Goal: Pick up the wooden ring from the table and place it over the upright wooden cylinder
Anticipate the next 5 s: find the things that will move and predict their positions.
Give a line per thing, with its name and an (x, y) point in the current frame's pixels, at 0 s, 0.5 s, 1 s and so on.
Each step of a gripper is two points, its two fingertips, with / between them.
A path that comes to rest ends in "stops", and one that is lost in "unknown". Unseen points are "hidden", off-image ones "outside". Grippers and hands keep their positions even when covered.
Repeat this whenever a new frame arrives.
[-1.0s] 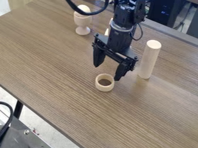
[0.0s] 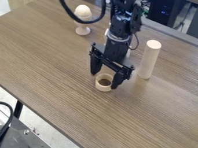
wooden ring: (105, 82) (105, 82) (105, 82) (105, 80) (106, 78) (116, 56) (141, 31) (154, 28) (163, 33) (165, 35) (164, 36)
black robot gripper: (93, 74)/(113, 89) (92, 78)/(113, 91) (92, 79)/(112, 91) (93, 77)/(113, 88) (94, 75)/(114, 85) (106, 55)/(127, 63) (128, 29)/(153, 37) (141, 26)/(166, 34) (150, 30)/(174, 39) (152, 32)/(176, 41) (151, 33)/(175, 42)

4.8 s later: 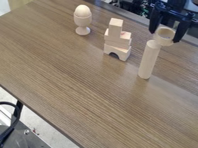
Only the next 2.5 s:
wooden ring: (165, 36) (163, 36) (162, 36) (159, 38) (155, 44) (151, 49)
black robot gripper: (152, 33)/(175, 42) (151, 33)/(174, 42) (150, 33)/(173, 42) (148, 34)/(170, 43) (144, 37)/(167, 46) (141, 40)/(164, 49)

